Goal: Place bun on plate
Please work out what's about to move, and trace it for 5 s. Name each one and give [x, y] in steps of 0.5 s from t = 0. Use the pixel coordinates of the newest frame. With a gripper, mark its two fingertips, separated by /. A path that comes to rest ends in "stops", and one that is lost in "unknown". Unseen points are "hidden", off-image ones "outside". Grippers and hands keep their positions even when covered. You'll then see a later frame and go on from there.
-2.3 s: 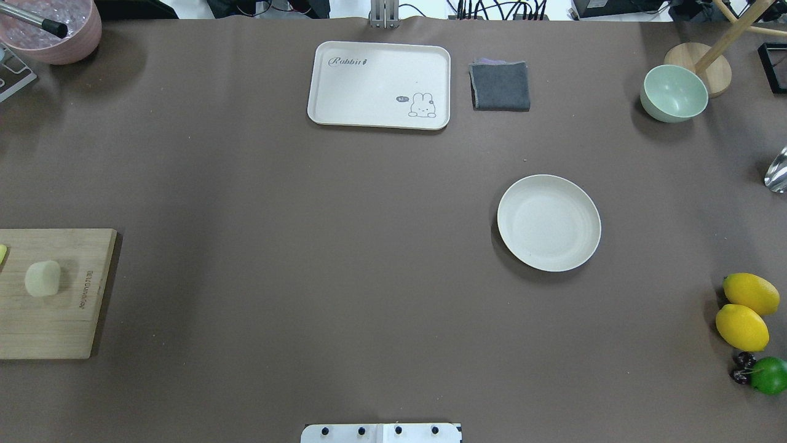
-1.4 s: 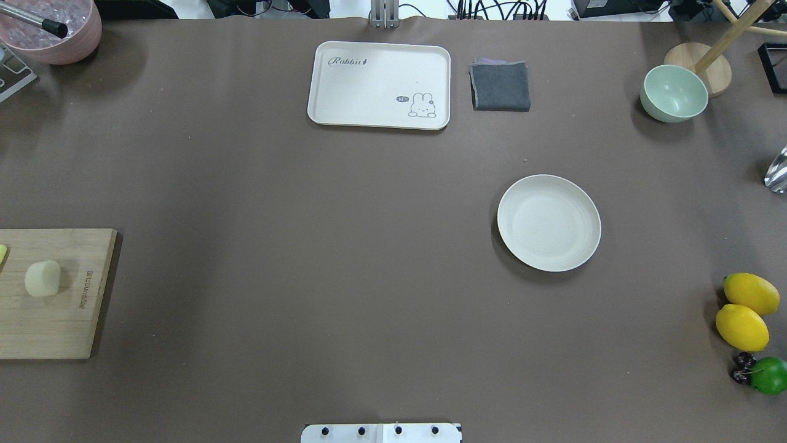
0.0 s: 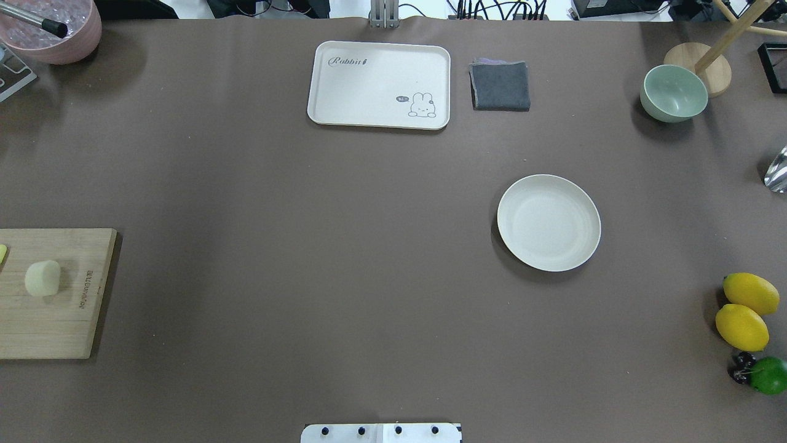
round white plate: [548, 223] [548, 223] [548, 223] [548, 223] [547, 227] [525, 231] [455, 224] [417, 234] [380, 244] [362, 250] [362, 249]
robot's left gripper: outside outside outside outside outside outside outside outside outside outside outside/[35, 175]
robot's right gripper: outside [676, 178]/[722, 177] [584, 206]/[623, 204] [587, 219]/[616, 220] [587, 230]/[593, 230] [571, 225]/[573, 225] [503, 227]/[505, 227] [425, 239]/[427, 240] [406, 251]/[415, 253] [408, 225]/[450, 237] [468, 183]/[517, 192]

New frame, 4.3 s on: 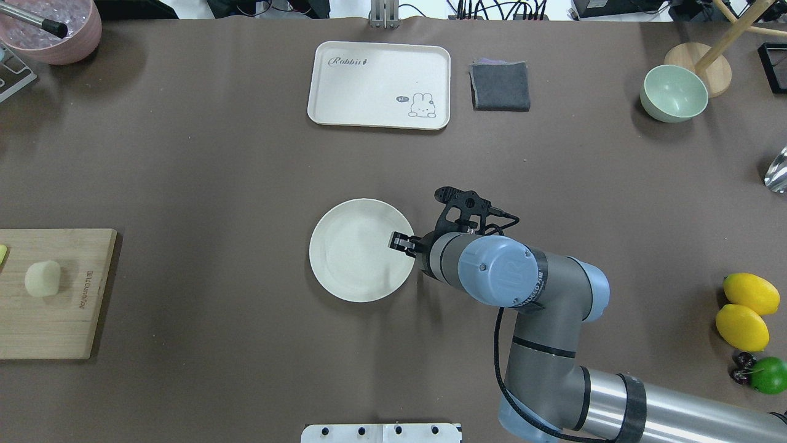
pale steamed bun: [43, 278] [43, 278] [43, 278] [43, 278] [43, 278] [47, 277] [79, 258] [153, 221] [288, 225] [360, 241] [368, 240]
robot's left gripper: outside outside/[3, 153] [12, 197]/[54, 203] [18, 254]/[60, 260] [35, 275]/[74, 280] [54, 278]/[71, 281] [88, 261]/[98, 263] [161, 215]/[171, 216] [293, 218]/[304, 217] [353, 244]/[377, 241] [342, 236]/[386, 230]
robot's right gripper: [402, 240]/[429, 248] [432, 206]/[478, 218] [521, 160]/[572, 167] [620, 141]/[674, 143] [655, 140]/[709, 141] [665, 140]/[720, 141] [708, 137]/[763, 137] outside outside outside outside

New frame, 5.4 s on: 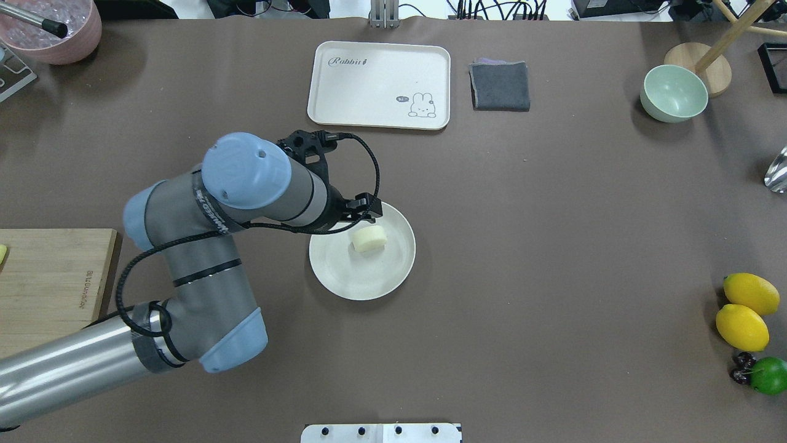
robot's left gripper: [286, 213]/[333, 206] [130, 161]/[181, 169] outside outside outside outside stops

